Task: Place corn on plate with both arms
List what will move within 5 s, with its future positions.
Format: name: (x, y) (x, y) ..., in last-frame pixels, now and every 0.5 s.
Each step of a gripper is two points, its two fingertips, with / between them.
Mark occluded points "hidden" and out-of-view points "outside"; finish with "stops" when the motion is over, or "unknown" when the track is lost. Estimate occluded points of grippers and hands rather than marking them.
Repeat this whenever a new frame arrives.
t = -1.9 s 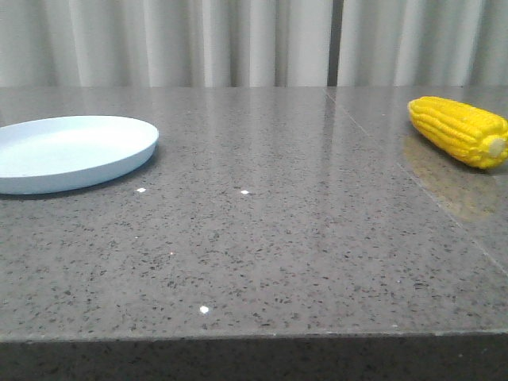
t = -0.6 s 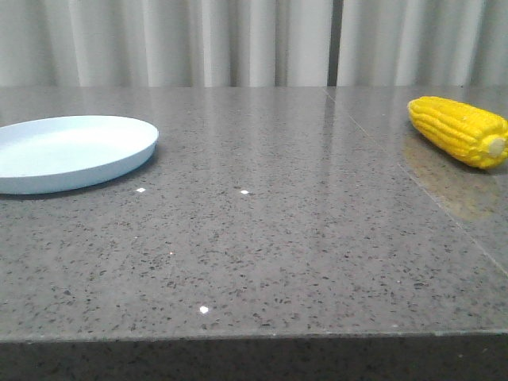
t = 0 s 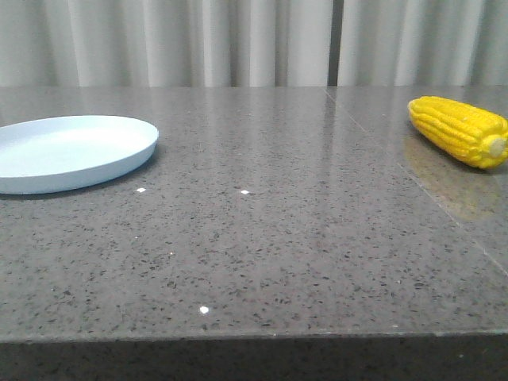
light blue plate: (60, 154) (60, 154) (60, 154) (61, 153) (67, 150) (73, 147) (149, 135) (218, 150) (222, 160) stops
robot's left gripper: outside outside outside outside outside outside (60, 75)/(61, 75) (132, 133)/(143, 130) (28, 50)/(46, 47) outside outside

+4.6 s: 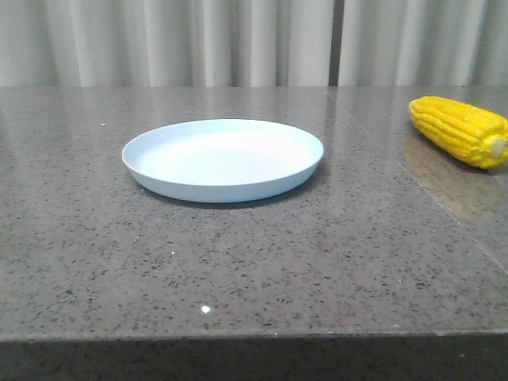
yellow corn cob: (460, 132) (460, 132) (460, 132) (460, 132) (459, 127) (400, 88) (306, 76) (248, 132) (221, 141) (205, 141) (207, 141)
robot's right gripper: outside outside outside (478, 48)/outside (425, 126)/(478, 134) (426, 61)/(463, 69) (261, 81)/(302, 89) (226, 123)/(266, 133) (221, 95)/(282, 114) (366, 32)/(389, 39) (506, 17)/(506, 17)

